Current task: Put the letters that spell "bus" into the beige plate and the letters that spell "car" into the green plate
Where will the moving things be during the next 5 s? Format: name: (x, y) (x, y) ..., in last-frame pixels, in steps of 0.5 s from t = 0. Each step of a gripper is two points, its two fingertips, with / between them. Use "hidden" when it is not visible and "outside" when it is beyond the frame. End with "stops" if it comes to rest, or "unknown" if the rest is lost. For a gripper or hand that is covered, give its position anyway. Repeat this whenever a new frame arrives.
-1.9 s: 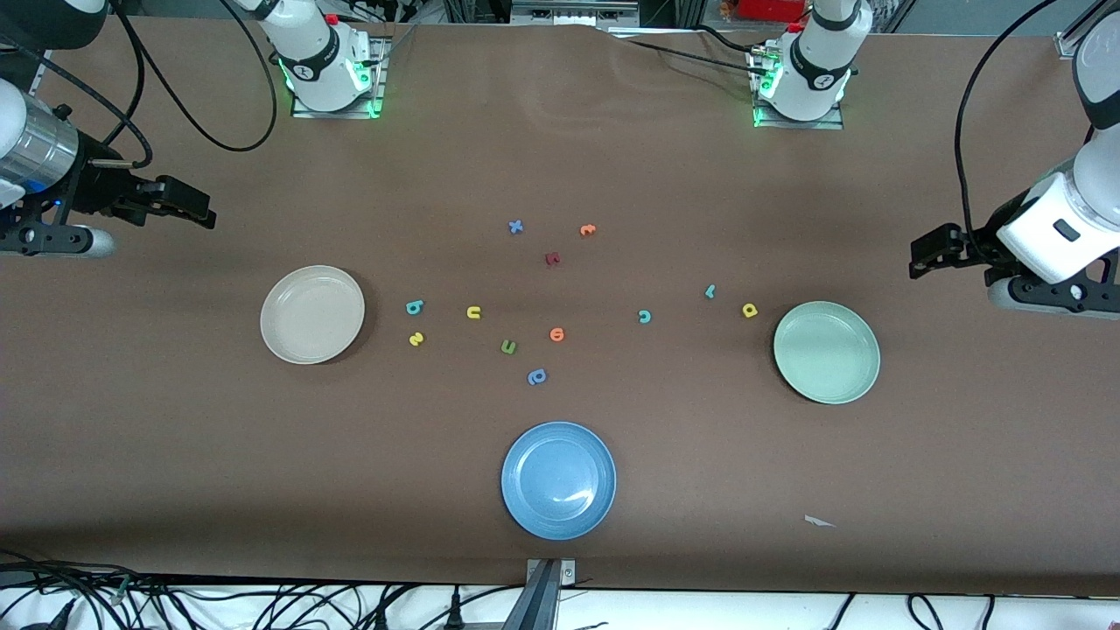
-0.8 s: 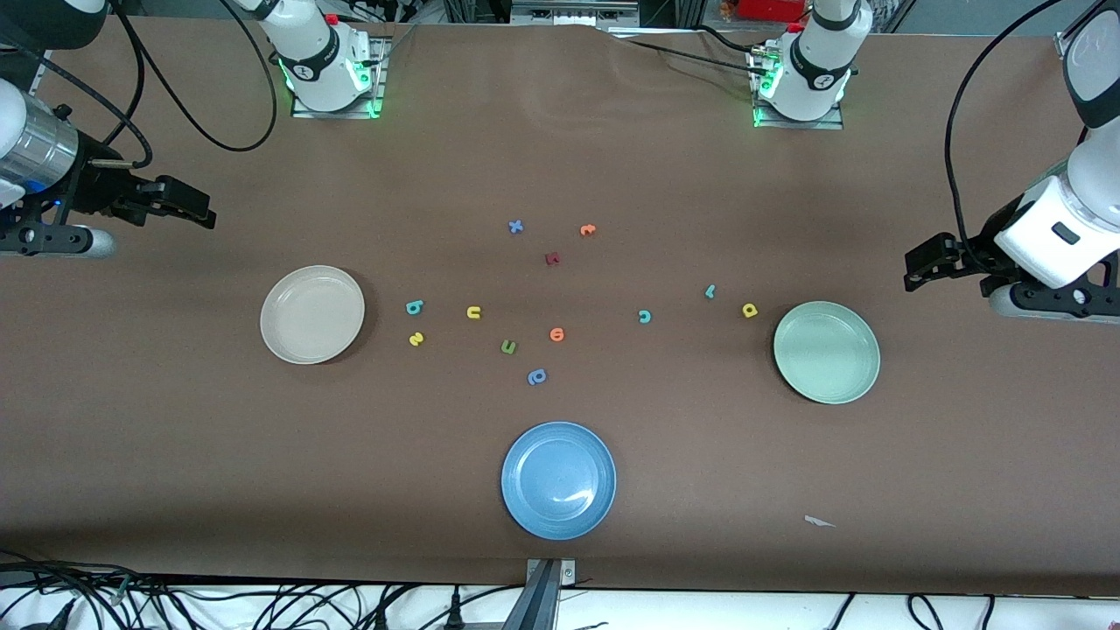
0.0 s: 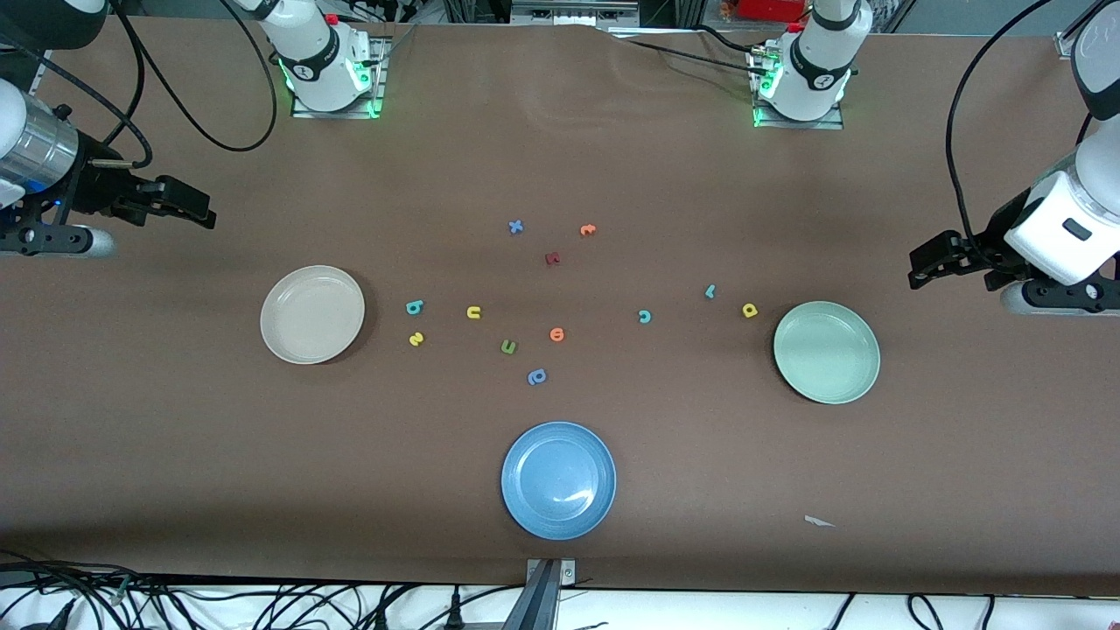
robot's left gripper: (914, 282)/(984, 283) (916, 282)/(985, 282) (895, 293)/(961, 293) (870, 301)/(935, 303) (867, 304)/(931, 306) (861, 308)/(924, 310) (860, 309)/(923, 311) (848, 308)/(907, 311) (867, 310)/(926, 314) stops

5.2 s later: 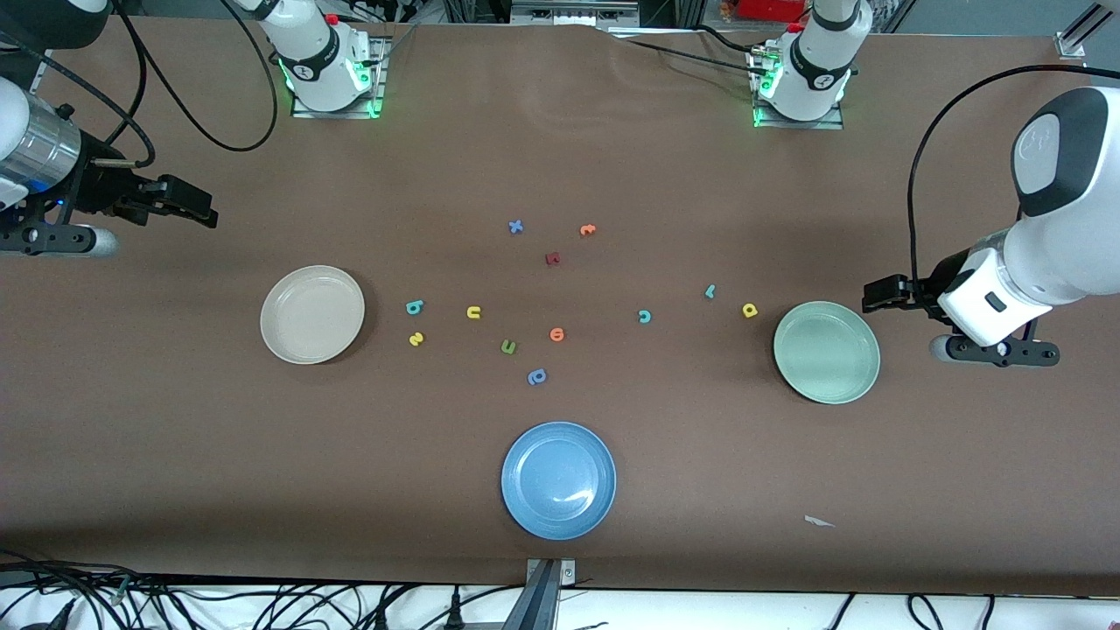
robot's left gripper: (867, 305)/(927, 310) (842, 305)/(901, 303) (786, 319)/(837, 303) (760, 340)/(801, 317) (745, 337)/(778, 311) (736, 326)/(765, 302) (730, 318)/(756, 297) stops
robot's right gripper: (151, 220)/(214, 222) (158, 219)/(220, 220) (216, 227)/(278, 223) (267, 257)/(326, 253) (352, 304)/(394, 303) (385, 337)/(419, 337) (394, 341)/(425, 342) (408, 340)/(422, 340) (400, 341)/(413, 341) (322, 319)/(336, 319) (309, 307)/(333, 307)

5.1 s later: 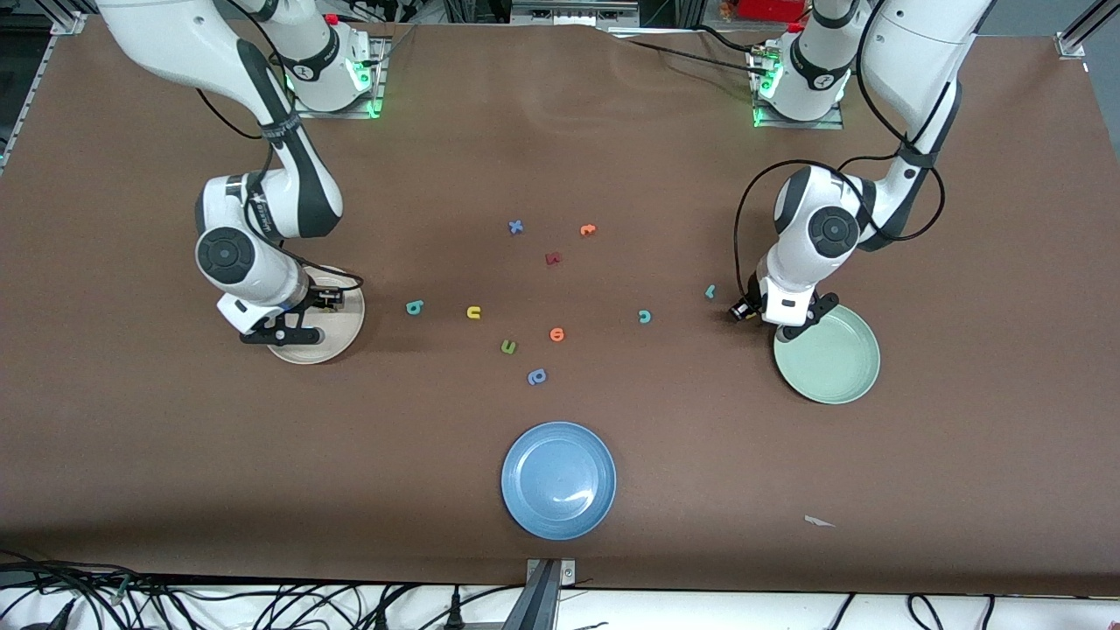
teal letter b: (413, 306) (413, 306) hidden hidden hidden hidden hidden hidden hidden (310, 320) (310, 320)
robot's left gripper: (735, 317)/(752, 303) (739, 317)/(753, 306) (742, 320)/(751, 313) (761, 327)/(772, 320) (829, 324)/(842, 320) (834, 327)/(852, 322) (786, 339)/(830, 327) (715, 320)/(757, 305) (685, 298)/(723, 285) stops
robot's right gripper: (302, 306)/(332, 306) (337, 292)/(377, 299) (393, 293)/(423, 310) (403, 298)/(425, 314) (410, 304)/(421, 311) (355, 305)/(369, 312) (300, 312)/(316, 317) (308, 305)/(353, 320) (403, 296)/(442, 318) (454, 304)/(480, 327) (465, 307)/(484, 324)

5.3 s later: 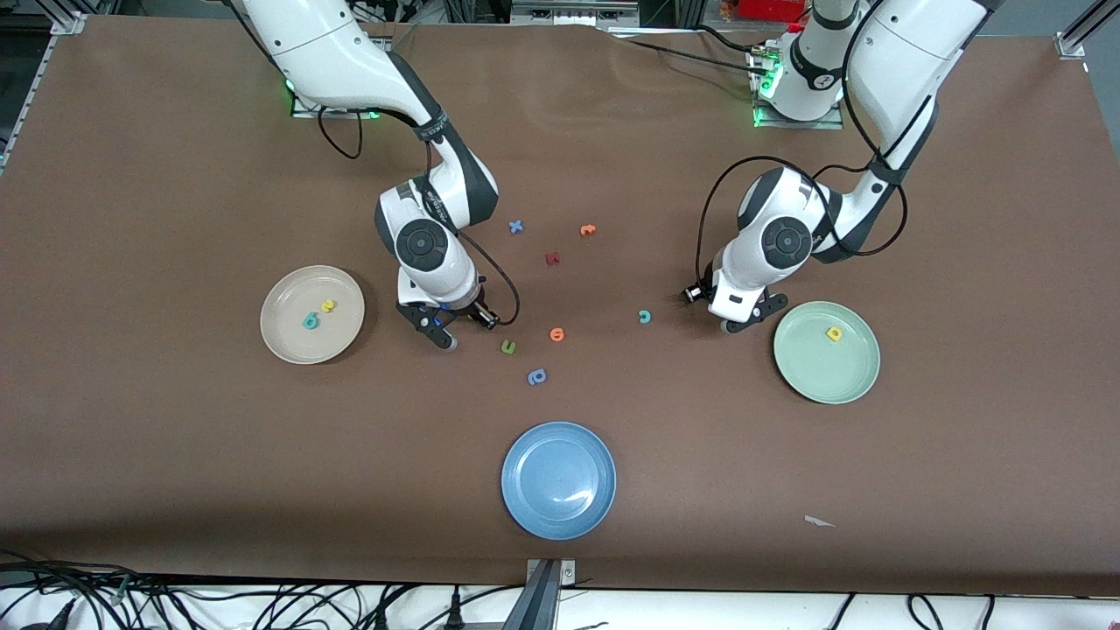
robot's left gripper: (691, 295)/(712, 284) (693, 295)/(711, 285) (697, 295)/(710, 288) (702, 294)/(708, 291) (702, 294)/(708, 291) (723, 307)/(727, 304) (782, 319)/(788, 317) (794, 325)/(807, 320) (748, 329)/(789, 312) (673, 332)/(710, 308) (641, 328)/(671, 301)
robot's right gripper: (469, 307)/(486, 321) (473, 309)/(483, 318) (426, 312)/(439, 320) (332, 316)/(347, 321) (311, 315)/(348, 325) (287, 302)/(340, 314) (181, 277)/(243, 285) (111, 243)/(173, 251) (108, 236)/(174, 242) (108, 239)/(174, 245) (116, 228)/(178, 234)

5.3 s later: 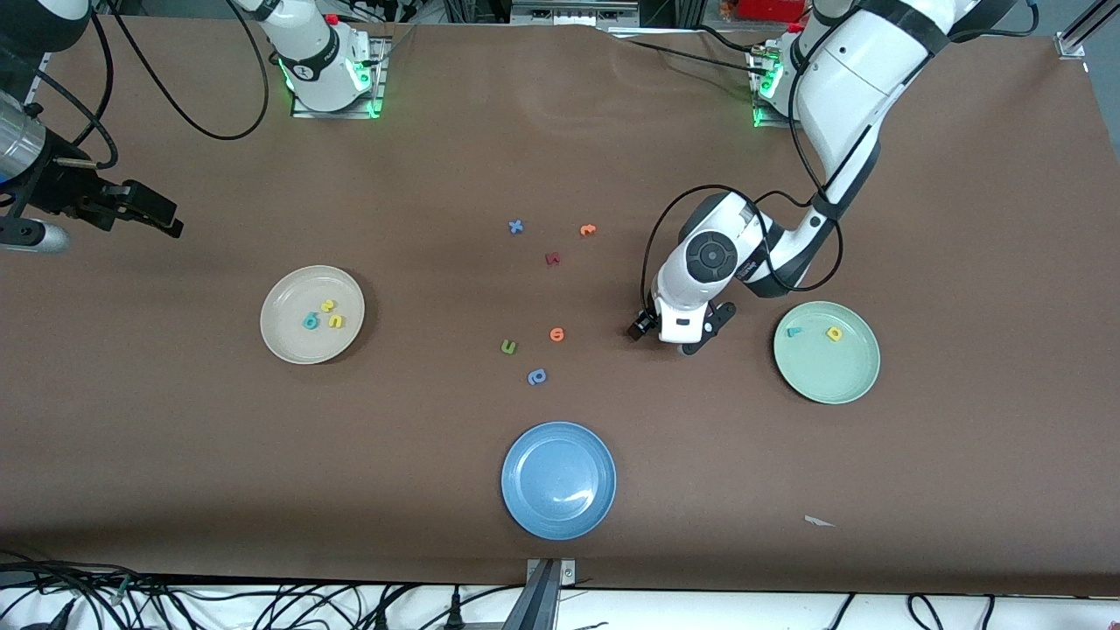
robot's left gripper: (639, 329)/(667, 302) (635, 326)/(659, 303) (633, 323)/(649, 307) (636, 321)/(646, 312) (639, 323)/(648, 314) (693, 339)/(703, 331) (776, 339)/(788, 333) (814, 339)/(829, 333) (819, 360)/(864, 344) (871, 340)/(929, 328) (901, 316)/(965, 312)

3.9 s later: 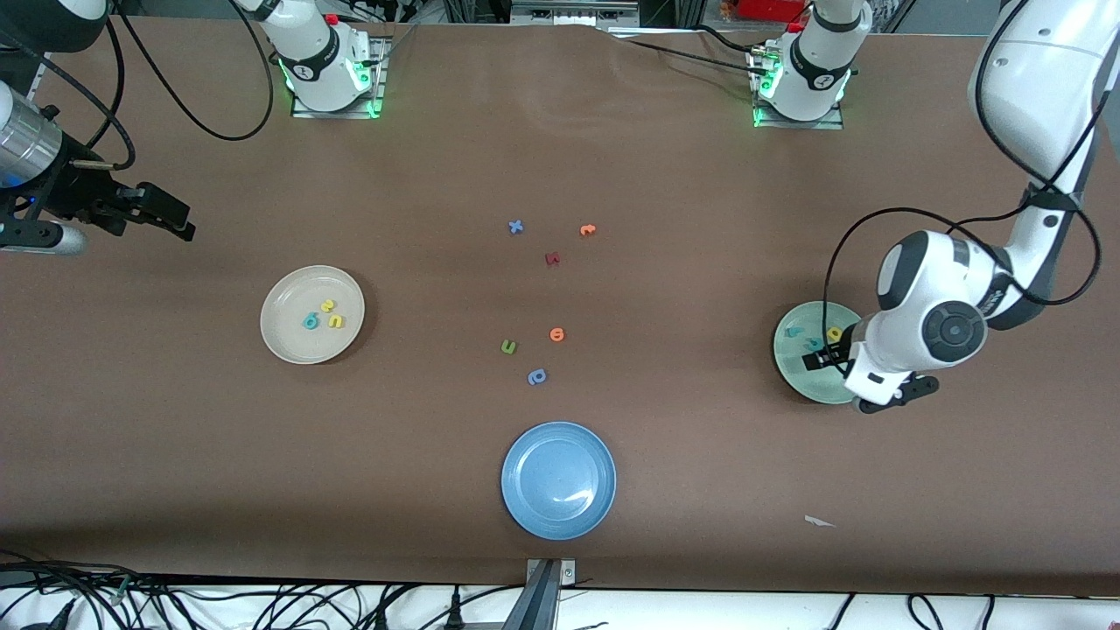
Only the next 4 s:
robot's left gripper: (813, 355)/(852, 342) (860, 349)/(916, 334) (901, 318)/(966, 313) (908, 313)/(967, 308) (940, 302)/(997, 295) (942, 300)/(1006, 294) stops

